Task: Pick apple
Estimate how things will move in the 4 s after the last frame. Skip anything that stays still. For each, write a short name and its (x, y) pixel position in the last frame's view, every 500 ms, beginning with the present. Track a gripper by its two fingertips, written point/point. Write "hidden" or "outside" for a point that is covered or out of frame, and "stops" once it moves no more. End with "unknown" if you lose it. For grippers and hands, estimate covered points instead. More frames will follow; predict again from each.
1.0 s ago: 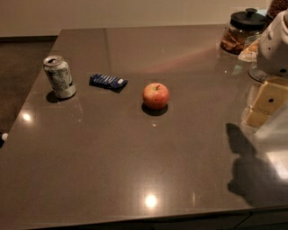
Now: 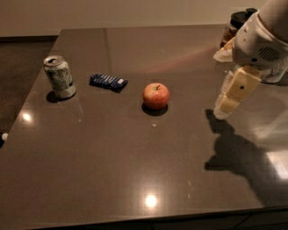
red apple: (156, 96) (156, 96) (156, 96) (156, 96) (156, 96) (154, 98) (158, 92) (165, 81) (173, 70)
robot gripper: (219, 116)/(215, 57) (196, 113)/(196, 61) (174, 110)/(177, 64) (158, 115)/(164, 70) (150, 123)/(155, 78) (145, 117)/(149, 85) (148, 107)/(152, 80) (155, 95)/(159, 68) (163, 83)/(166, 57)

